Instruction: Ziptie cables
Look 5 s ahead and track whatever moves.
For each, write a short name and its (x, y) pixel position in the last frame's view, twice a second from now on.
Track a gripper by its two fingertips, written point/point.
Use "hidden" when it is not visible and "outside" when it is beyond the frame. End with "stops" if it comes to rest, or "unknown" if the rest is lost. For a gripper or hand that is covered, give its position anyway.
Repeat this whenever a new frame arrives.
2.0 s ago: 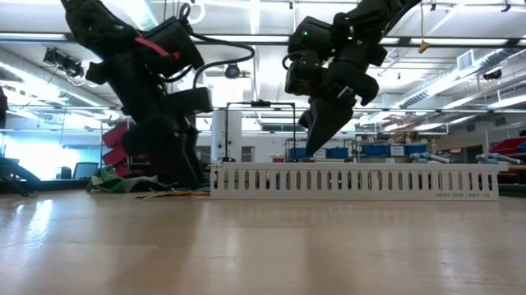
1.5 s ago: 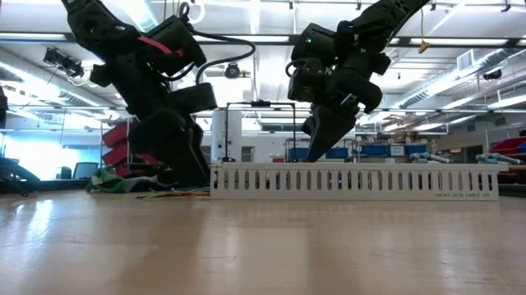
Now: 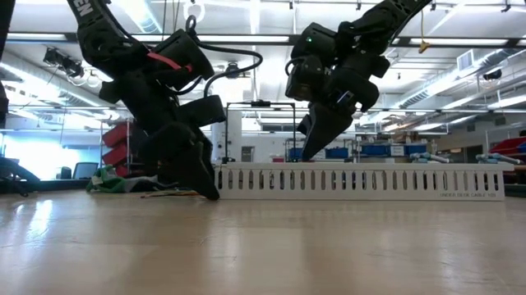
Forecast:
robot's left gripper: (221, 197)/(216, 202) (221, 197)/(216, 202) (221, 197)/(217, 201) (217, 196)/(213, 201) (216, 195)/(213, 201) (211, 189)/(206, 197) (220, 185)/(214, 193) (227, 185)/(220, 194) stops
robot's right gripper: (303, 158)/(303, 158) (303, 172)/(303, 172) (298, 172)/(298, 172) (302, 174)/(302, 174) (303, 174)/(303, 174) (304, 174)/(304, 174) (305, 174)/(305, 174) (305, 174)/(305, 174) (302, 173)/(302, 173) (300, 169)/(300, 169) (298, 169)/(298, 169)

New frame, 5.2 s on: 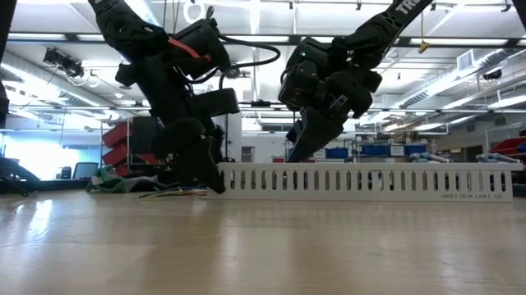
white slotted cable duct: (360, 183) (360, 183) (360, 183) (361, 183) (358, 183) (357, 183) (357, 183) (357, 183) (357, 183) (351, 182) (347, 182)
white cable duct cover: (371, 166) (371, 166) (371, 166) (372, 166) (369, 166) (367, 166) (367, 166) (367, 166) (366, 166) (361, 166) (356, 166)
robot's left gripper: (228, 184)/(223, 191) (228, 184)/(223, 191) (229, 184)/(224, 191) (229, 184)/(223, 191) (225, 187)/(218, 194) (215, 193)/(206, 200) (202, 197)/(194, 204) (181, 152)/(176, 154) (171, 115)/(181, 124) (179, 178)/(185, 183) (194, 175)/(194, 175)
robot's right gripper: (297, 167)/(297, 167) (292, 164)/(292, 164) (289, 163)/(289, 163) (282, 177)/(282, 178) (288, 182)/(288, 182) (289, 182)/(289, 182) (290, 182)/(290, 182) (290, 182)/(290, 182) (290, 181)/(290, 181) (277, 179)/(277, 179) (275, 178)/(275, 178)

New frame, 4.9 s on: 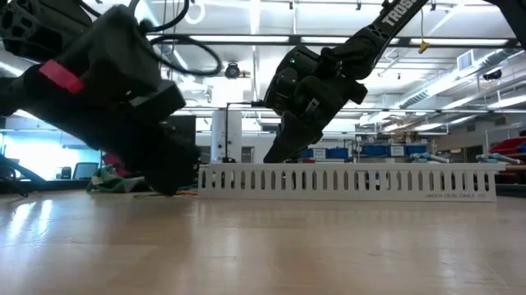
robot's left gripper: (188, 175)/(188, 175) (200, 179)/(200, 179) (204, 178)/(204, 178) (208, 177)/(208, 177) (210, 176)/(210, 176) (211, 175)/(211, 175) (215, 174)/(215, 174) (209, 143)/(209, 143) (191, 180)/(191, 180) (203, 179)/(203, 179) (205, 189)/(207, 192)
robot's right gripper: (277, 179)/(277, 179) (274, 177)/(274, 177) (271, 176)/(271, 176) (265, 171)/(265, 171) (264, 170)/(264, 170) (262, 169)/(262, 169) (263, 169)/(263, 169) (269, 169)/(269, 169) stops

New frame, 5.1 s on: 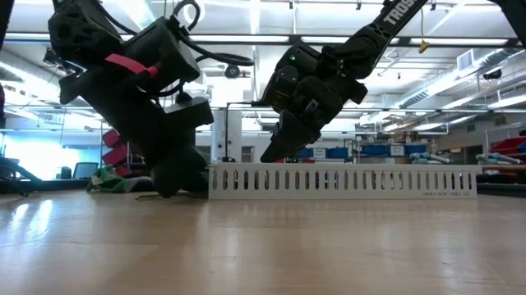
robot's left gripper: (203, 188)/(207, 193) (199, 154)/(203, 159) (200, 159)/(204, 157) (202, 157)/(205, 155) (203, 170)/(206, 173) (215, 180)/(218, 183) (227, 188)/(232, 193) stops

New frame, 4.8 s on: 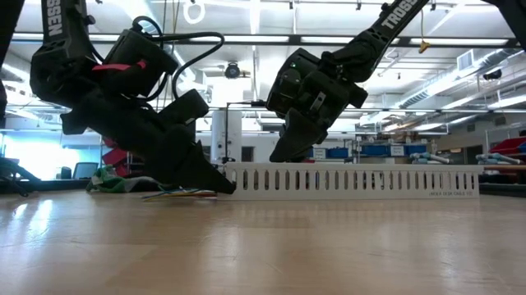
robot's right gripper: (276, 163)/(276, 163) (274, 166)/(274, 166) (273, 165)/(273, 165) (269, 159)/(269, 159) (262, 158)/(262, 158) (264, 165)/(264, 166) (260, 161)/(260, 161) (255, 158)/(255, 158) (268, 152)/(268, 152) (274, 161)/(274, 161) (273, 168)/(273, 168)

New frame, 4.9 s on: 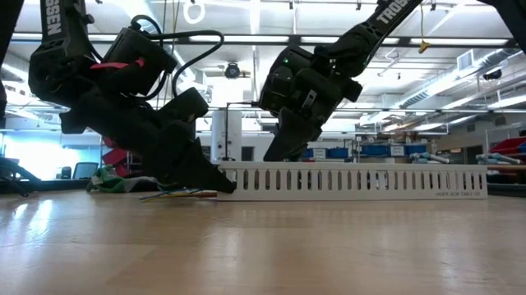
white slotted cable duct: (353, 181) (353, 181) (353, 181) (353, 181) (340, 180) (312, 179) (294, 179) (280, 179) stops
white cable duct cover: (353, 166) (353, 166) (353, 166) (354, 166) (341, 166) (313, 166) (295, 166) (281, 166) stops
bundle of coloured wires: (183, 194) (183, 194) (183, 194) (184, 194) (174, 194) (155, 192) (145, 190) (137, 189) (141, 190) stops
robot's left gripper: (230, 188)/(233, 190) (230, 189)/(233, 191) (230, 188)/(233, 190) (230, 189)/(233, 191) (228, 190)/(230, 193) (191, 175)/(189, 182) (178, 178)/(169, 189) (179, 174)/(173, 186) (186, 155)/(177, 165) (181, 149)/(173, 158) (184, 68)/(183, 65)
robot's right gripper: (271, 167)/(271, 167) (272, 168)/(272, 168) (269, 168)/(269, 168) (266, 127)/(265, 128) (286, 58)/(285, 69) (348, 48)/(347, 56) (352, 42)/(349, 51) (352, 41)/(349, 51) (352, 41)/(349, 52) (352, 42)/(349, 53) (383, 33)/(378, 42)

